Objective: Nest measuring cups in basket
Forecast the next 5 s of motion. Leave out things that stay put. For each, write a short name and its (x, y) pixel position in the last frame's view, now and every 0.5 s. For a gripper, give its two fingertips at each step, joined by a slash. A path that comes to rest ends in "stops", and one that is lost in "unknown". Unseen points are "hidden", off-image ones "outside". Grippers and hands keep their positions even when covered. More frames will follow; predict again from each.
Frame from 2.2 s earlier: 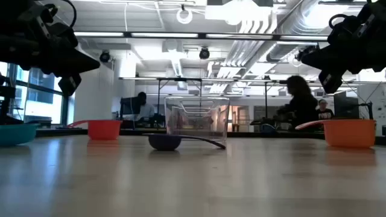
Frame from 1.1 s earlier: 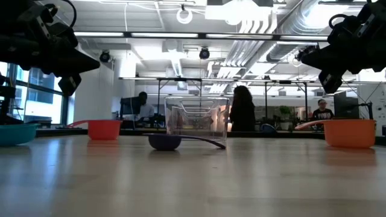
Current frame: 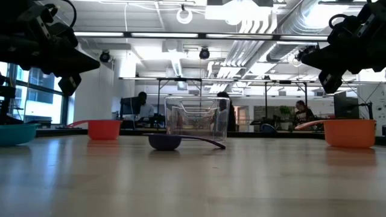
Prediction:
orange measuring cup: (347, 133) (347, 133) (347, 133) (347, 133) (347, 133) (347, 133) (345, 133) (338, 133) (331, 133) (321, 132) (307, 132)
robot's left gripper: (100, 66)/(100, 66) (101, 67)/(101, 67) (101, 66)/(101, 65) (115, 48)/(116, 41) (131, 15)/outside (127, 16)/outside (127, 18)/(130, 2) (128, 20)/(131, 4) (129, 23)/(133, 7) stops
robot's right gripper: (302, 62)/(302, 62) (302, 62)/(302, 62) (302, 62)/(302, 62) (302, 62)/(302, 62) (297, 42)/(297, 42) (287, 34)/(287, 35) (308, 68)/(323, 87) (344, 107)/(346, 107) (338, 131)/(338, 131) (288, 131)/(288, 131) (288, 118)/(288, 118)

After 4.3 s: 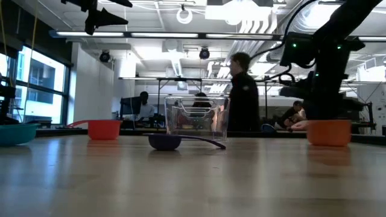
orange measuring cup: (327, 133) (313, 132) (298, 132) stops
red measuring cup: (102, 129) (102, 129) (102, 129) (102, 129) (102, 129) (100, 129) (93, 130) (92, 131) (101, 132) (110, 132) (115, 133)
robot's left gripper: (129, 23)/(133, 8) (129, 23)/(133, 8) (122, 45)/(130, 34) (101, 102)/(109, 100) (101, 121)/(101, 121) (106, 131)/(106, 131) (96, 139)/(96, 139) (112, 126)/(112, 126) (140, 69)/(140, 69) (98, 84)/(98, 84) (90, 116)/(101, 100)
robot's right gripper: (310, 136)/(310, 136) (282, 127)/(282, 127) (283, 91)/(283, 91) (277, 85)/(277, 85) (275, 84)/(275, 84) (272, 82)/(272, 82) (272, 82)/(272, 82) (272, 82)/(272, 82) (271, 82)/(271, 82) (263, 73)/(263, 73) (272, 77)/(272, 77)

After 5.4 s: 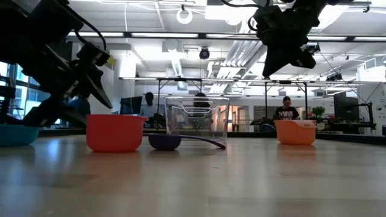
red measuring cup: (115, 133) (115, 133) (116, 133) (116, 133) (107, 85) (167, 35) (231, 25) (241, 33) (239, 39) (241, 42) (256, 54)
teal measuring cup: (16, 135) (7, 131) (3, 138) (1, 142) stops
robot's left gripper: (94, 129)/(111, 110) (110, 131)/(126, 111) (115, 136)/(130, 117) (123, 136)/(134, 121) (138, 88)/(138, 88) (191, 12)/(191, 12) (250, 7)/(250, 7) (254, 19)/(254, 19) (253, 22)/(253, 22) (252, 23)/(252, 22) (242, 32)/(243, 17)
robot's right gripper: (265, 76)/(265, 76) (264, 77)/(264, 77) (263, 77)/(263, 77) (262, 77)/(262, 77) (251, 66)/(251, 66) (260, 21)/(260, 21) (271, 3)/(271, 4) (262, 8)/(268, 27) (249, 16)/(252, 28) (251, 22)/(251, 23) (256, 24)/(256, 24)

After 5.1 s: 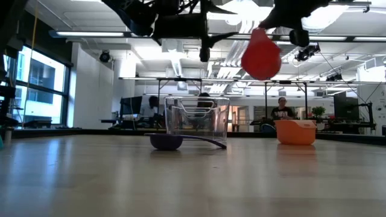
red measuring cup: (261, 57) (312, 69) (286, 89) (291, 102) (294, 107) (293, 113) (299, 128) stops
robot's left gripper: (238, 30)/(238, 13) (204, 21)/(204, 6) (187, 20)/(187, 3) (187, 20)/(187, 5) (187, 21)/(187, 5) (187, 21)/(187, 5) (187, 21)/(187, 5) (187, 21)/(187, 5) (187, 21)/(187, 5) (187, 20)/(187, 4) (227, 54)/(228, 50)
robot's right gripper: (260, 28)/(260, 28) (302, 41)/(302, 41) (295, 62)/(295, 62) (300, 76)/(300, 76) (301, 79)/(303, 83) (302, 80)/(310, 94) (317, 87)/(329, 100) (320, 98)/(327, 103) (309, 115)/(309, 115) (315, 128)/(315, 128) (321, 123)/(321, 123)

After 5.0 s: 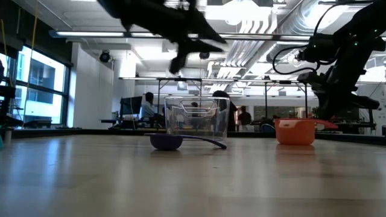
robot's left gripper: (227, 54)/(228, 50) (264, 105)/(264, 105) (279, 120)/(279, 120) (266, 123)/(266, 123) (273, 130)/(273, 130) (278, 131)/(278, 131) (282, 130)/(282, 130) (286, 127)/(286, 127) (290, 125)/(290, 125) stops
robot's right gripper: (321, 123)/(321, 123) (321, 123)/(321, 123) (319, 123)/(319, 123) (319, 123)/(319, 123) (324, 124)/(324, 124) (331, 125)/(331, 125) (334, 124)/(334, 124) (328, 120)/(328, 120) (310, 104)/(310, 104) (332, 126)/(332, 126) (314, 127)/(314, 127)

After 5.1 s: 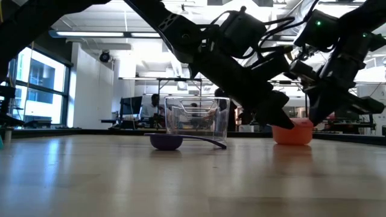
clear plastic basket: (197, 119) (194, 119) (169, 118) stops
robot's left gripper: (292, 125)/(292, 125) (262, 129)/(262, 129) (238, 101)/(238, 101) (222, 10)/(222, 10) (176, 0)/outside (159, 5)/outside (160, 8)/outside (165, 22)/outside stops
robot's right gripper: (310, 126)/(310, 126) (323, 122)/(323, 122) (327, 106)/(327, 106) (301, 86)/(301, 86) (295, 79)/(295, 80) (293, 81)/(293, 81) (269, 31)/(273, 51) outside/(267, 19) outside/(282, 12) outside outside

